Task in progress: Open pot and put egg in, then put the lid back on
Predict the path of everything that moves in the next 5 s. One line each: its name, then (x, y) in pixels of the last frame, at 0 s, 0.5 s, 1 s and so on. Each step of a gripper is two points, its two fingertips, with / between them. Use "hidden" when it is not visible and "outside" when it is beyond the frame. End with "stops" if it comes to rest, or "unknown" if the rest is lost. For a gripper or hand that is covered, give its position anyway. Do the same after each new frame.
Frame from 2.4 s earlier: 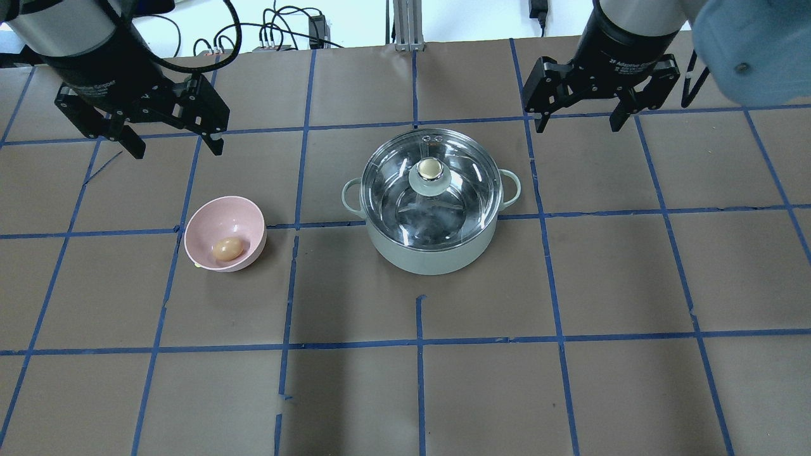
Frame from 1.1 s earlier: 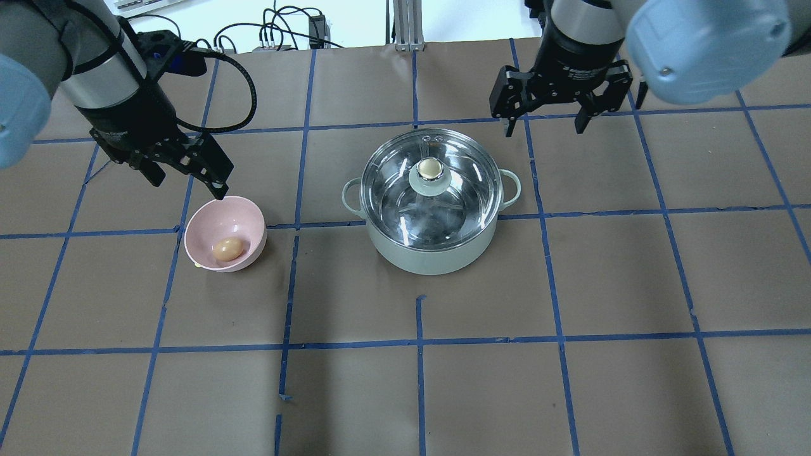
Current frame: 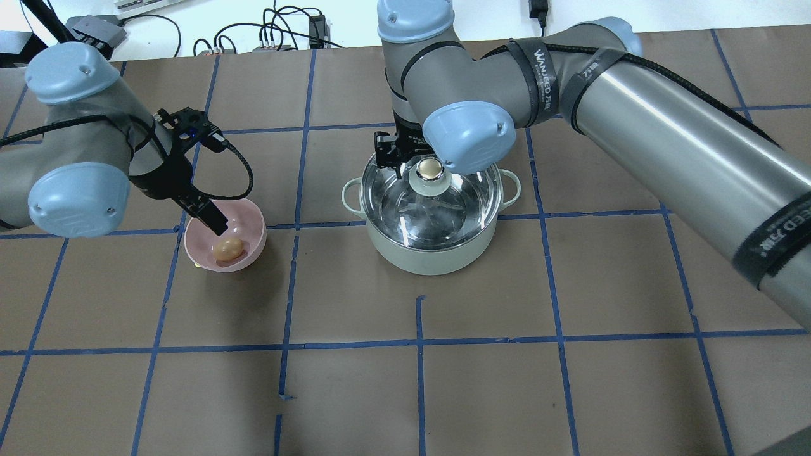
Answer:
glass pot lid with knob: (431, 187) (444, 180) (456, 172) (469, 164) (583, 167) (607, 167) (608, 166) (610, 166) stops
robot's left gripper: (188, 201)/(221, 227) (196, 202)/(220, 234) (204, 214)/(225, 247) (206, 217)/(226, 250) (213, 223)/(230, 257) (219, 219)/(235, 253) (223, 219)/(239, 252) (223, 221)/(239, 253) (222, 223)/(238, 253) (223, 224)/(237, 253) (220, 229)/(232, 254)
robot's right gripper: (403, 176)/(453, 172) (408, 178)/(449, 174) (416, 176)/(444, 173) (448, 146)/(480, 145) (571, 144)/(609, 142) (602, 147)/(640, 145) (597, 147)/(635, 145) (598, 147)/(636, 145) stops

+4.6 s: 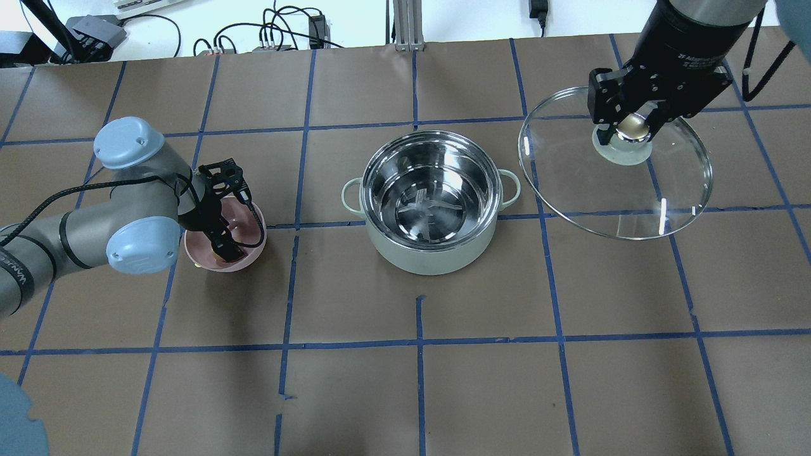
brown egg: (227, 250) (228, 245) (228, 241) (228, 241) (224, 229) (209, 201) (230, 175) (299, 162) (351, 171) (394, 185) (414, 194)
robot's left gripper: (223, 225)/(237, 253) (220, 230)/(232, 253) (222, 235)/(231, 253) (222, 235)/(231, 251) (217, 226)/(227, 242) (201, 194)/(215, 209) (222, 163)/(241, 173) (291, 151)/(315, 156) (371, 167)/(397, 167) (399, 186)/(424, 186) (400, 185)/(426, 187)

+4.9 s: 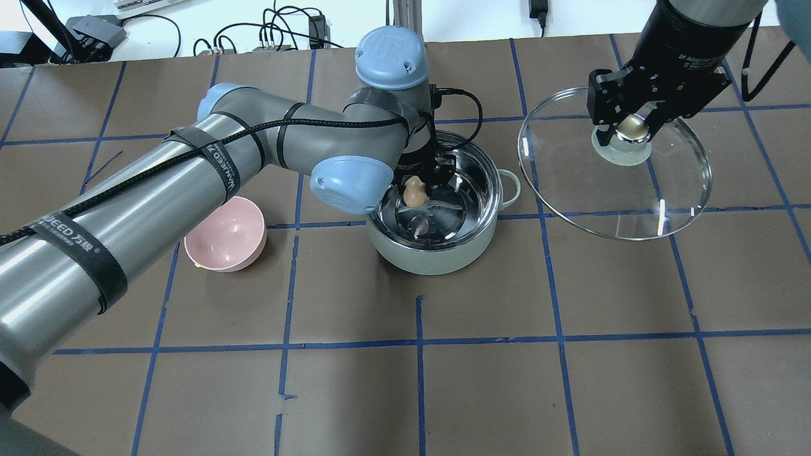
glass pot lid with knob: (615, 163) (612, 159) (588, 151) (482, 156) (428, 178) (429, 182) (430, 185) stops
brown egg: (414, 193) (413, 199) (413, 204) (411, 209) (410, 216) (403, 220) (398, 224) stops
robot's left gripper: (401, 188)/(426, 189) (356, 155)/(405, 155) (250, 148)/(308, 147) (150, 156)/(222, 159) (130, 146)/(203, 151) (124, 146)/(197, 149) (126, 149)/(200, 150) (127, 153)/(201, 153) (130, 158)/(203, 157) (128, 159)/(202, 159) (130, 164)/(204, 164)
robot's right gripper: (602, 144)/(640, 142) (602, 143)/(640, 141) (574, 132)/(610, 130) (439, 144)/(470, 140) (415, 165)/(443, 160) (415, 175)/(443, 169) stops

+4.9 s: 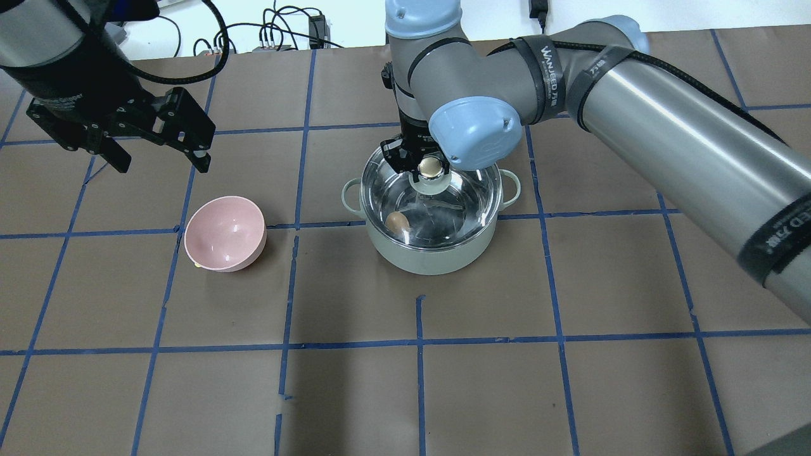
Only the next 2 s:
robot's left gripper: (129, 162)/(203, 162) (133, 178)/(203, 178) (140, 183)/(211, 180) (165, 181)/(236, 180) (178, 172)/(245, 171)
robot's right gripper: (418, 180)/(445, 173) (415, 177)/(458, 167) (423, 155)/(480, 143) (524, 135)/(592, 126) (550, 132)/(619, 126)

